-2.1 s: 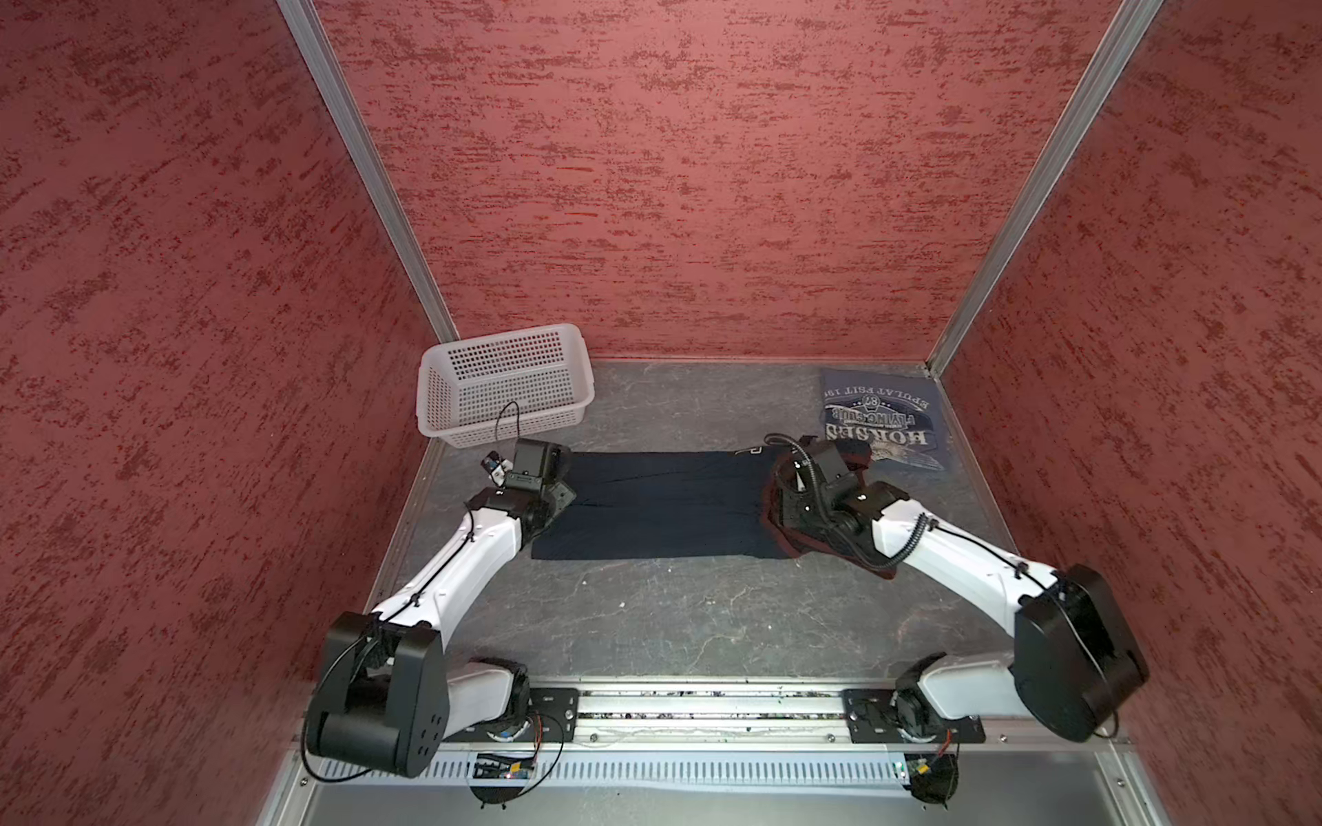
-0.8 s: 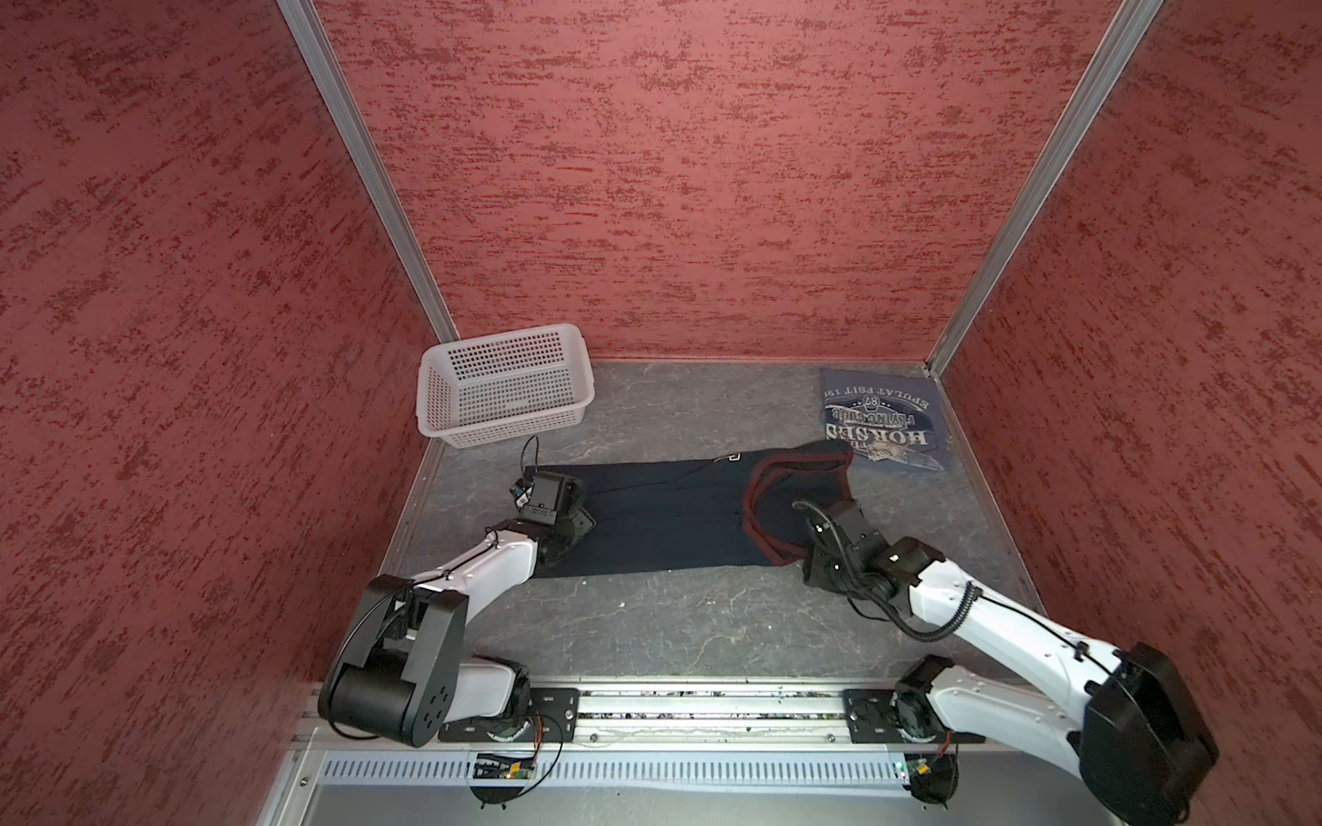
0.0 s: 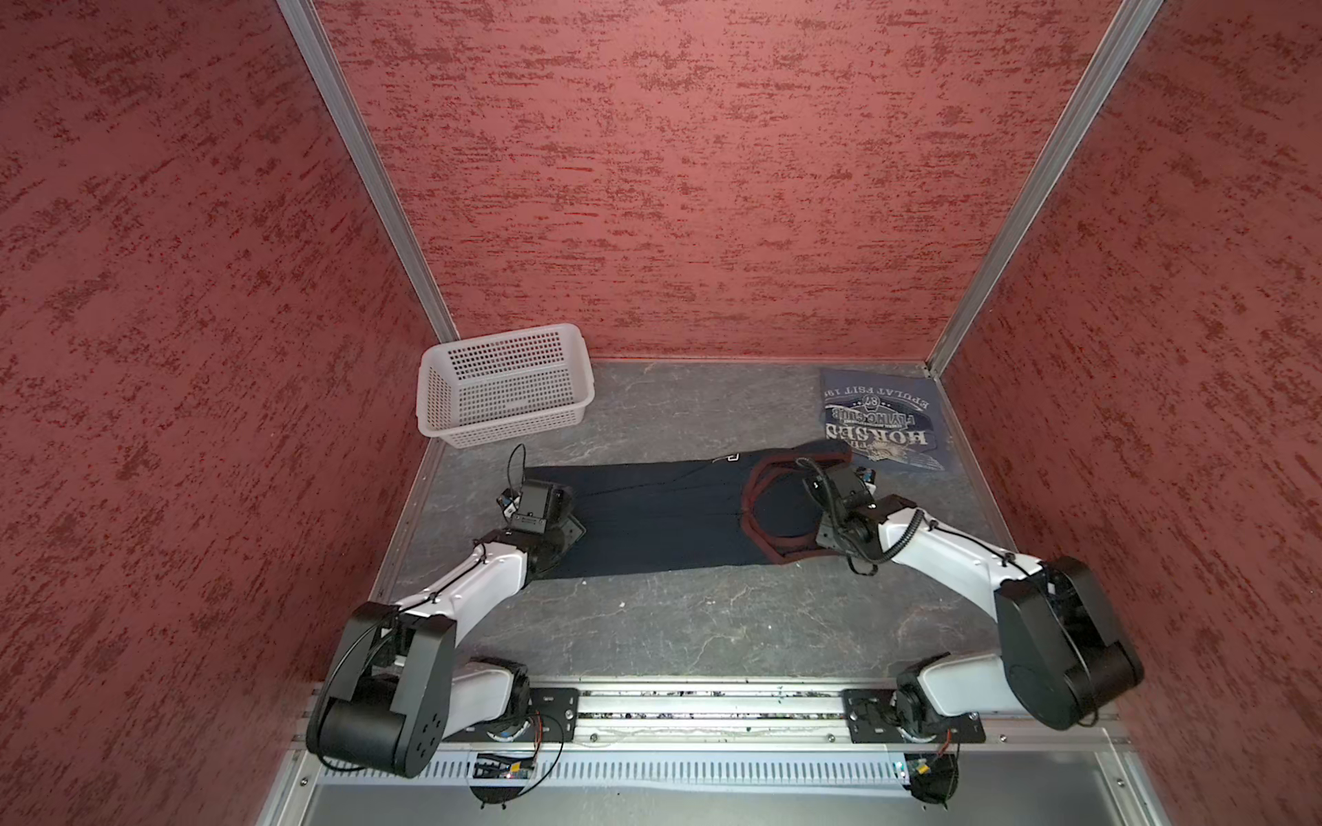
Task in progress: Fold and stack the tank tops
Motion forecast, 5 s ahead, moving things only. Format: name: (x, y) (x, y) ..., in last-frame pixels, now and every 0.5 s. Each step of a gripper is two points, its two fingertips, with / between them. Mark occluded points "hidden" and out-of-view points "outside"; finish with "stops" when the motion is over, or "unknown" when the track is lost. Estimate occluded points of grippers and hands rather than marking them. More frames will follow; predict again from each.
robot's left gripper: (552, 548)/(575, 525) (549, 549)/(571, 525) (549, 549)/(571, 525) (549, 549)/(571, 525) (549, 549)/(571, 525) (545, 551)/(568, 525) (555, 529)/(584, 504) (694, 513)/(721, 509) (761, 515)/(780, 515) (752, 504)/(774, 503) (727, 469)/(759, 467)
robot's right gripper: (832, 533)/(857, 541) (839, 526)/(868, 533) (845, 536)/(871, 543) (849, 542)/(852, 542) (850, 509)/(851, 509) (846, 513)/(865, 517) (832, 492)/(875, 502) (839, 508)/(865, 516) (850, 524)/(866, 530) (841, 513)/(868, 522) (840, 500)/(874, 512)

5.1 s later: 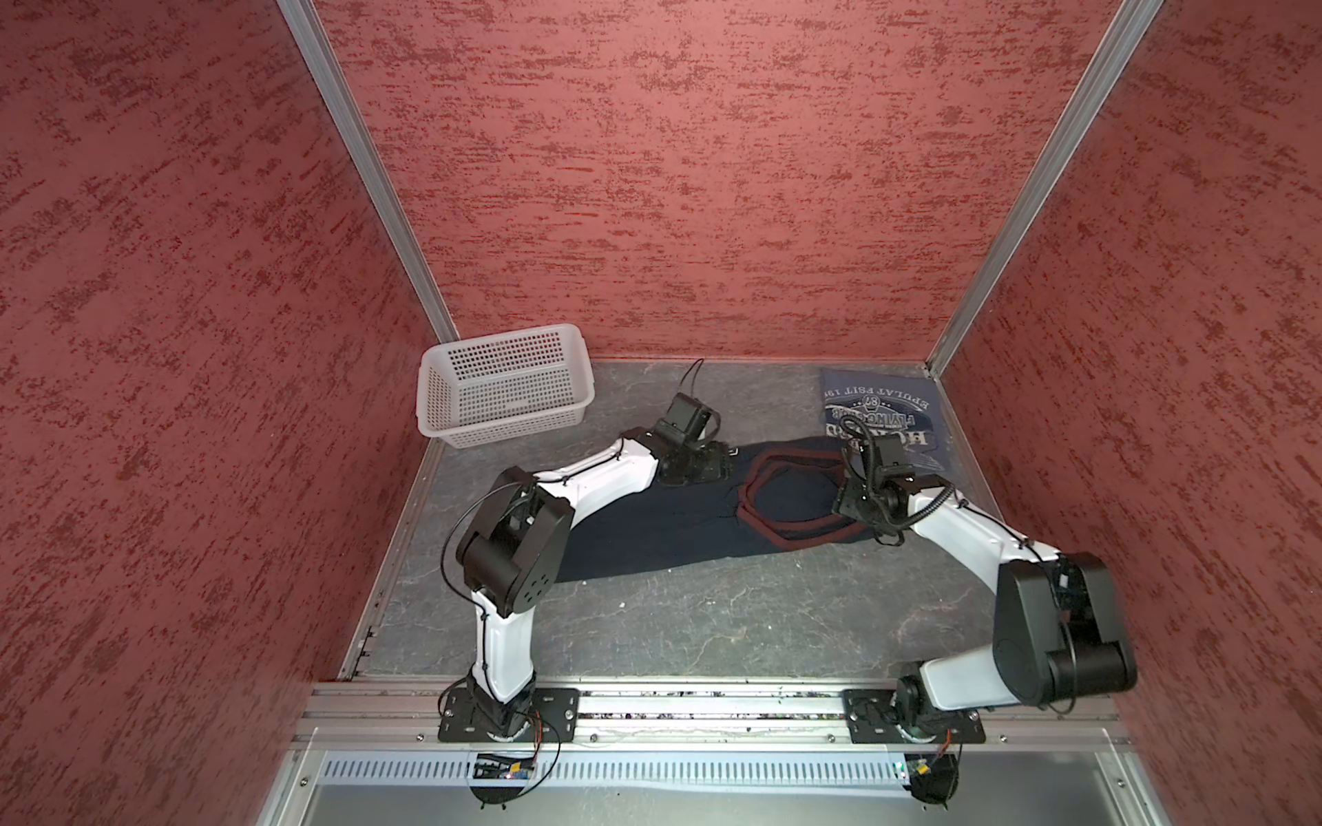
navy tank top with red trim and number 23: (690, 510) (674, 517) (658, 524) (657, 529) (675, 529) (679, 526) (693, 522) (700, 520) (700, 520) (700, 513) (698, 473)
robot's left gripper: (704, 471)/(734, 467) (650, 503)/(679, 497) (619, 542)/(649, 531) (665, 519)/(694, 507) (620, 535)/(654, 523) (595, 581)/(626, 571) (656, 609)/(690, 603) (623, 631)/(660, 620) (626, 666)/(654, 656) (654, 658)/(662, 656) (665, 551)/(667, 550)
robot's right gripper: (839, 503)/(872, 516) (810, 499)/(842, 507) (758, 456)/(787, 458) (756, 405)/(786, 405) (762, 408)/(801, 407) (729, 509)/(756, 506) (727, 462)/(756, 460) (769, 555)/(799, 556) (769, 642)/(790, 646) (769, 653)/(772, 653) (766, 543)/(767, 543)

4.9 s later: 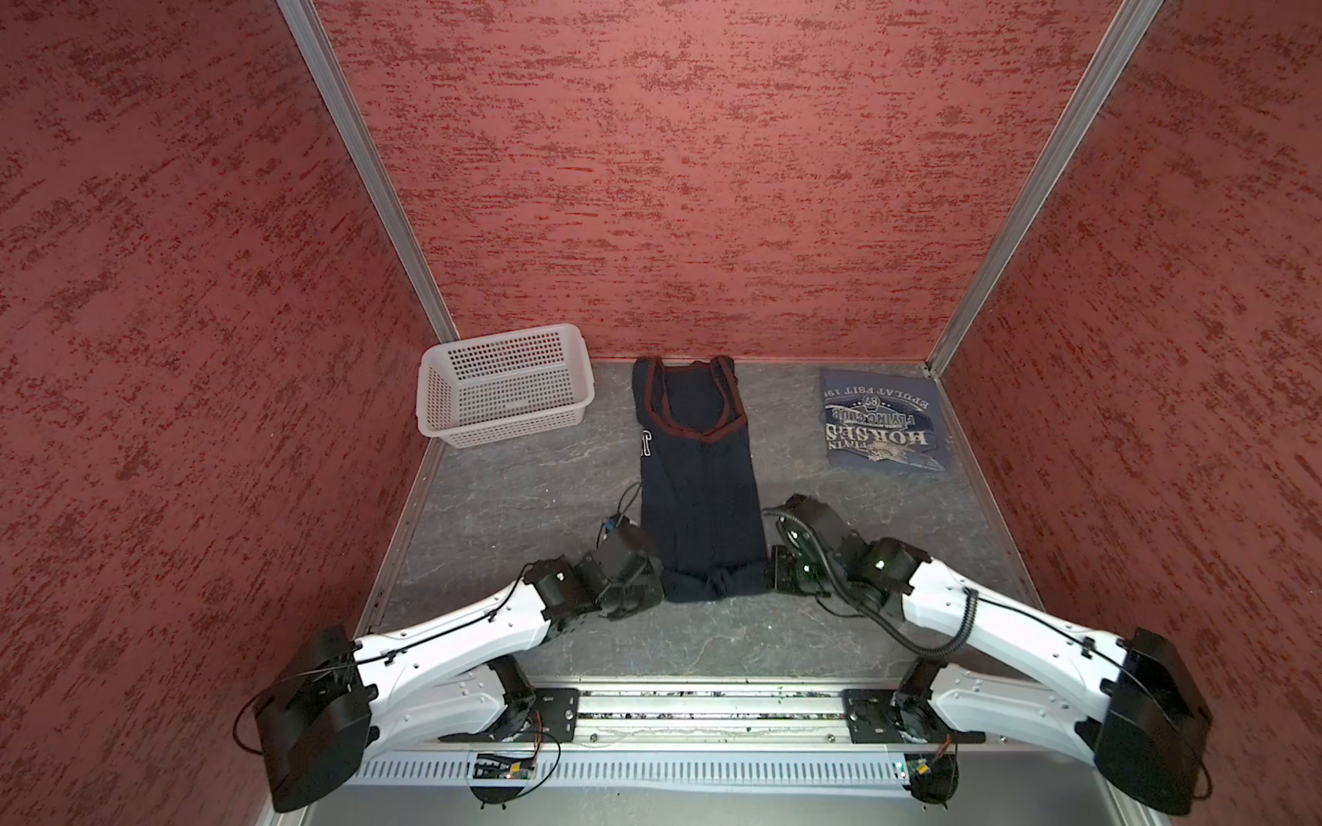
navy tank top with red trim and number 23: (698, 481) (696, 448) (696, 439) (696, 438) (696, 438) (696, 438) (696, 438) (695, 438) (697, 447) (705, 471) (710, 488)
robot's left gripper: (665, 588)/(666, 587) (662, 467)/(663, 466) (656, 446)/(661, 442) (629, 440)/(653, 426) (663, 435)/(676, 429) (649, 424)/(670, 414) (622, 480)/(650, 466) (639, 522)/(659, 510) (659, 513)/(664, 509) (663, 516)/(664, 516) (661, 535)/(662, 534)
robot's right gripper: (764, 573)/(765, 573) (752, 456)/(752, 456) (740, 425)/(744, 426) (743, 432)/(766, 434) (729, 426)/(749, 425) (735, 412)/(761, 411) (759, 467)/(783, 469) (755, 500)/(773, 504) (753, 499)/(757, 500) (767, 506)/(768, 506) (783, 515)/(783, 515)

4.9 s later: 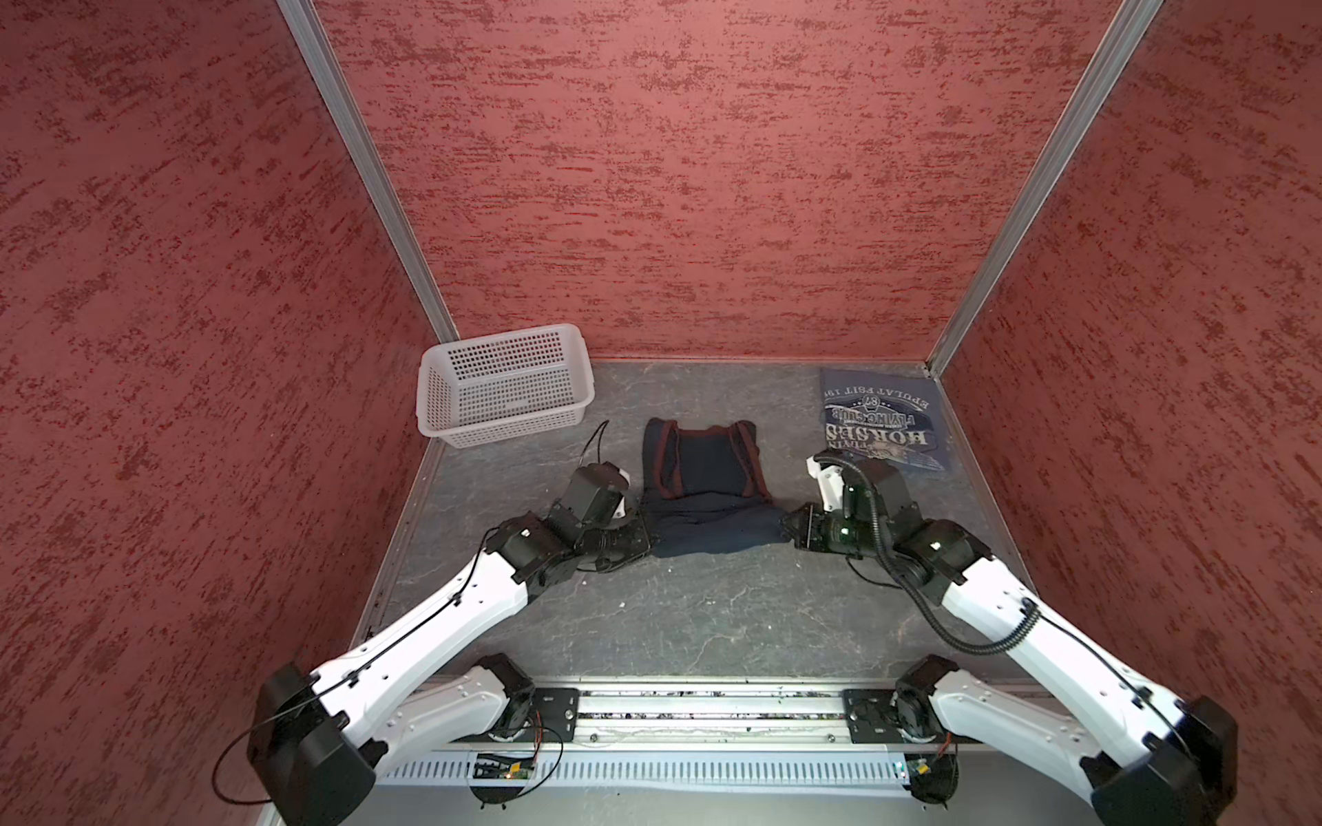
navy tank top with red trim and number 23: (711, 489) (707, 483) (703, 476) (702, 475) (704, 474) (737, 463) (798, 424) (819, 416) (811, 438) (812, 433) (815, 421)
blue-grey tank top with HORSES print: (882, 419) (882, 419) (882, 419) (882, 419) (882, 419) (882, 419) (882, 419) (872, 421) (855, 423) (835, 427) (816, 433)
robot's left gripper: (661, 538)/(662, 537) (652, 494)/(653, 493) (649, 453)/(657, 438) (618, 455)/(641, 428) (635, 499)/(664, 477) (686, 480)/(692, 476) (758, 423)/(762, 421) (807, 407)/(810, 406) (782, 444)/(786, 442) (731, 440)/(734, 438) (775, 400)/(779, 398)
robot's right gripper: (780, 522)/(781, 522) (771, 474)/(772, 474) (756, 424)/(760, 427) (762, 424)/(790, 434) (743, 478)/(772, 486) (761, 470)/(765, 471) (845, 416)/(847, 417) (893, 408)/(895, 409) (861, 448)/(863, 450) (815, 438)/(817, 439) (860, 403)/(863, 404)

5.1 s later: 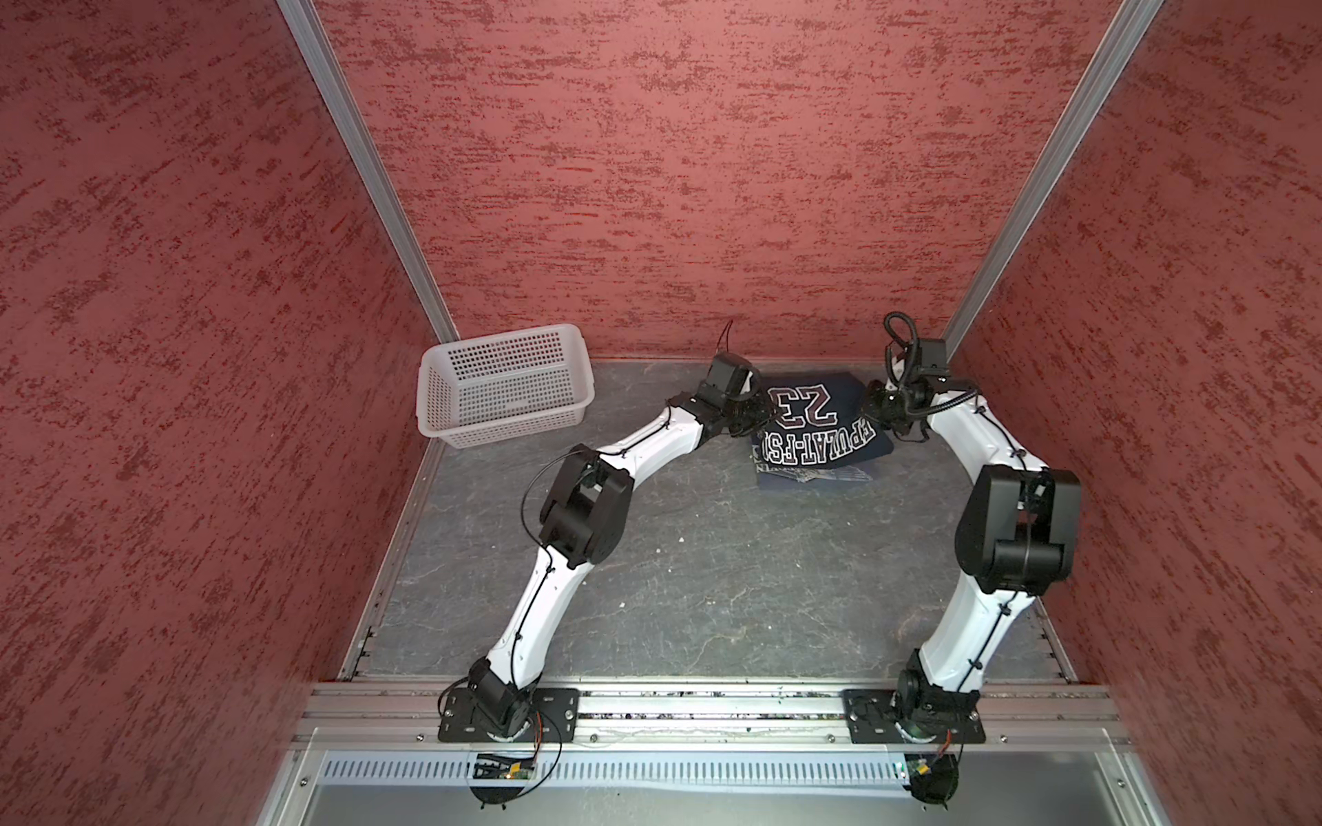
navy tank top with red trim and number 23: (816, 419) (814, 430) (812, 440) (814, 436) (861, 430) (894, 430) stops
blue-grey tank top with HORSES print: (812, 434) (811, 435) (810, 436) hidden hidden hidden hidden hidden hidden (899, 430) (899, 430)
robot's left gripper: (777, 412)/(781, 410) (737, 441)/(763, 425) (663, 465)/(701, 452) (581, 505)/(620, 487) (555, 525)/(591, 502) (551, 527)/(587, 504) (533, 496)/(577, 471) (510, 507)/(558, 488) (509, 505)/(563, 502) (528, 467)/(576, 471) (515, 457)/(562, 454)
robot's right gripper: (863, 410)/(866, 412) (861, 427)/(890, 442) (788, 424)/(827, 428) (751, 448)/(790, 440) (804, 436)/(841, 432) (838, 433)/(879, 431) (818, 405)/(872, 407) (822, 468)/(870, 469) (846, 473)/(900, 478) (858, 476)/(912, 484) (857, 469)/(908, 473)

